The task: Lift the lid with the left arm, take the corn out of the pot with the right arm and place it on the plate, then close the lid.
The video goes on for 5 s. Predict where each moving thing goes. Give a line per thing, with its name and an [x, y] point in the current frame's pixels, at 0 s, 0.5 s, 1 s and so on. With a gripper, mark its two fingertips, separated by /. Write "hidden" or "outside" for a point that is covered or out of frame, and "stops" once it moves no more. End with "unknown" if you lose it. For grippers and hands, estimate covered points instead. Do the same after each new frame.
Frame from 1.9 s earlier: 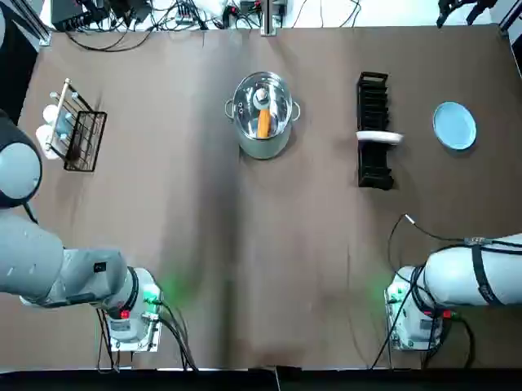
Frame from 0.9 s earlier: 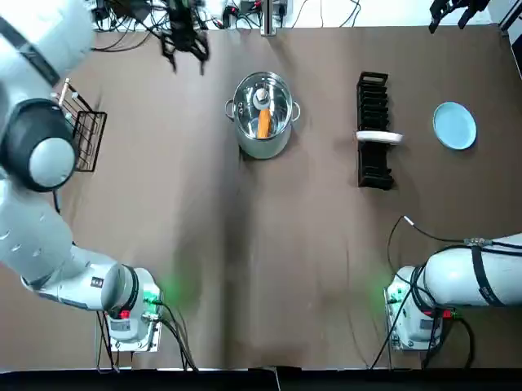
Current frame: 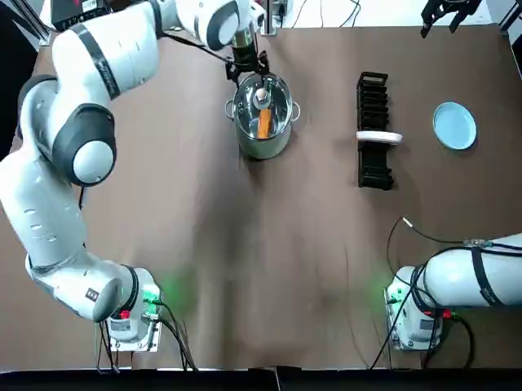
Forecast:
glass pot lid: [262, 105] [262, 105] [262, 105] [261, 106] [262, 105] [238, 84] [173, 60] [131, 60] [139, 66] [147, 76] [150, 80]
left gripper: [238, 90]/[263, 86] [248, 99]/[273, 96] [249, 101]/[273, 98] [252, 102]/[270, 100] [256, 101]/[268, 99] [230, 76]/[243, 74] [163, 49]/[177, 47] [119, 50]/[134, 48] [128, 58]/[142, 55] [136, 69]/[150, 67] [140, 74]/[153, 72]
right gripper: [423, 38]/[452, 33] [422, 35]/[450, 30] [420, 37]/[449, 32] [420, 37]/[449, 32] [418, 39]/[446, 34] [409, 48]/[436, 41] [400, 49]/[427, 43] [390, 46]/[416, 42] [356, 59]/[382, 56] [308, 56]/[335, 56] [274, 63]/[298, 69]

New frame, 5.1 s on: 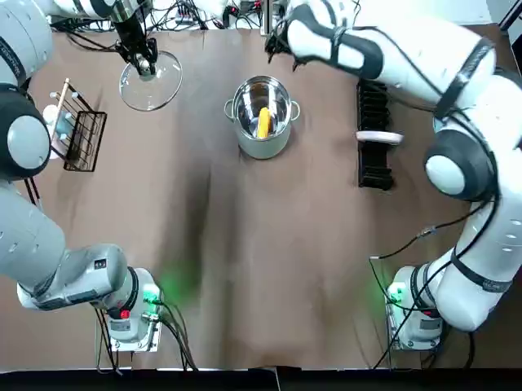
glass pot lid: [151, 81] [152, 82] [153, 83] [153, 83] [154, 83] [154, 84] [154, 84] [160, 84] [185, 83] [220, 89] [246, 97]
orange-yellow corn cob: [263, 124] [263, 124] [263, 124] [263, 124] [264, 124] [265, 124] [265, 108] [290, 62] [351, 18] [409, 3] [438, 19]
left gripper: [140, 75]/[153, 72] [142, 77]/[155, 75] [143, 78]/[156, 76] [143, 78]/[156, 76] [143, 78]/[156, 76] [143, 79]/[156, 76] [144, 79]/[157, 77] [150, 79]/[163, 77] [175, 77]/[189, 74] [212, 82]/[225, 80] [239, 91]/[251, 88]
right gripper: [269, 64]/[294, 71] [253, 91]/[275, 98] [253, 105]/[274, 110] [254, 114]/[275, 118] [256, 118]/[274, 121] [260, 118]/[273, 121] [260, 101]/[272, 103] [285, 51]/[297, 54] outside outside outside

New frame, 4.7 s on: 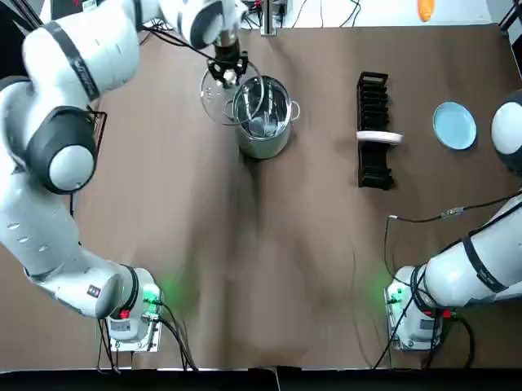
glass pot lid: [232, 92] [253, 100] [260, 104] stops
orange-yellow corn cob: [426, 2] [443, 28] [452, 54] [455, 81] [459, 107] [456, 117] [455, 122] stops
left gripper: [225, 86]/[238, 83] [245, 93]/[258, 91] [253, 97]/[265, 95] [254, 100]/[266, 97] [255, 102]/[267, 99] [256, 101]/[268, 99] [251, 100]/[271, 96] [235, 86]/[261, 81] [190, 58]/[218, 55] [141, 35]/[172, 38] [112, 28]/[145, 33]
right gripper: outside [441, 30]/[458, 27] [444, 48]/[460, 45] [448, 74]/[462, 72] [451, 100]/[465, 99] [449, 110]/[463, 108] [447, 115]/[461, 113] [446, 115]/[463, 112] [443, 103]/[464, 100] [443, 77]/[465, 74] [445, 44]/[468, 41]

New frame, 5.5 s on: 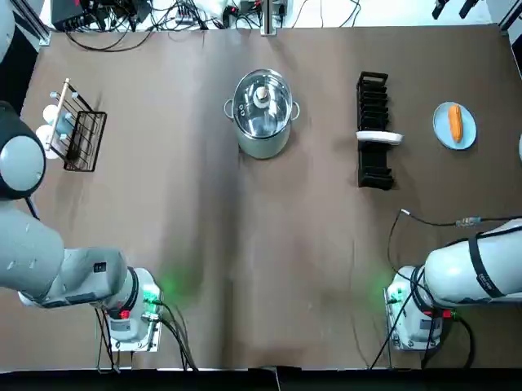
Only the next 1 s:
left gripper: [100, 27]/[133, 30] [95, 30]/[126, 31] [89, 33]/[119, 32]

